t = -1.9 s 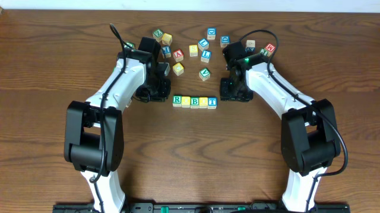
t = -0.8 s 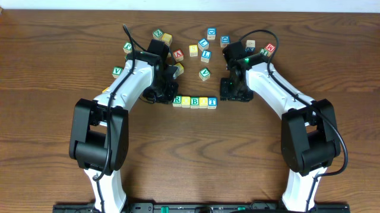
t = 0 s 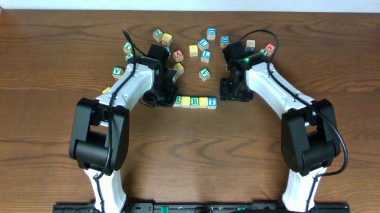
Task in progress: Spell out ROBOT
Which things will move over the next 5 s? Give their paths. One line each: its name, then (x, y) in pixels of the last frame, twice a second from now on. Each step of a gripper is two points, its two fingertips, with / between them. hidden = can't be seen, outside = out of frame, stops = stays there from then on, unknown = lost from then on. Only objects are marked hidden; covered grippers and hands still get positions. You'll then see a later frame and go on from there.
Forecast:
robot's left gripper: (169, 104)/(170, 105) (172, 106)/(173, 106) (173, 107)/(174, 107) (175, 107)/(176, 107) (176, 106)/(177, 106) (168, 93)/(169, 93) (167, 96)/(168, 96) (169, 99)/(170, 99) (171, 100)/(172, 100) (175, 101)/(176, 101) (173, 98)/(174, 98)

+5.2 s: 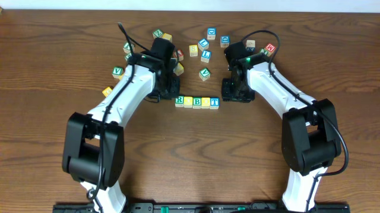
robot's left gripper: (169, 94)/(170, 94) (161, 91)/(162, 91) stops
robot's right gripper: (226, 99)/(237, 99) (229, 100)/(234, 100) (225, 105)/(227, 105) (216, 111)/(216, 111) (214, 110)/(214, 110) (213, 111)/(213, 111) (224, 101)/(224, 101) (224, 101)/(224, 101) (224, 101)/(224, 101) (221, 103)/(221, 103) (220, 102)/(220, 102)

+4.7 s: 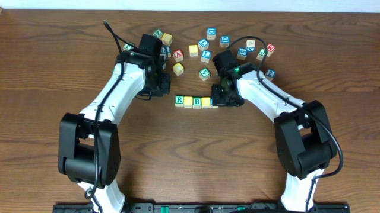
robot's left gripper: (160, 91)/(161, 91) (160, 91)/(161, 91) (155, 84)/(156, 84) (131, 72)/(137, 72) (104, 74)/(134, 69) stops
robot's right gripper: (220, 102)/(220, 102) (220, 102)/(220, 102) (225, 92)/(227, 92) (226, 88)/(233, 88) (235, 84)/(260, 86) (248, 87)/(281, 90) (250, 87)/(284, 90) (259, 73)/(294, 77) (283, 97)/(317, 99) (276, 117)/(308, 117) (273, 121)/(305, 120)

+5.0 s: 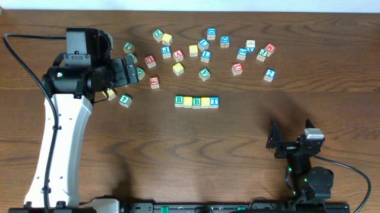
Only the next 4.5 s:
robot's left gripper: (104, 74)/(134, 69) (104, 74)/(134, 69) (104, 74)/(134, 69) (97, 63)/(130, 60) (94, 90)/(129, 93) (98, 118)/(131, 119) stops

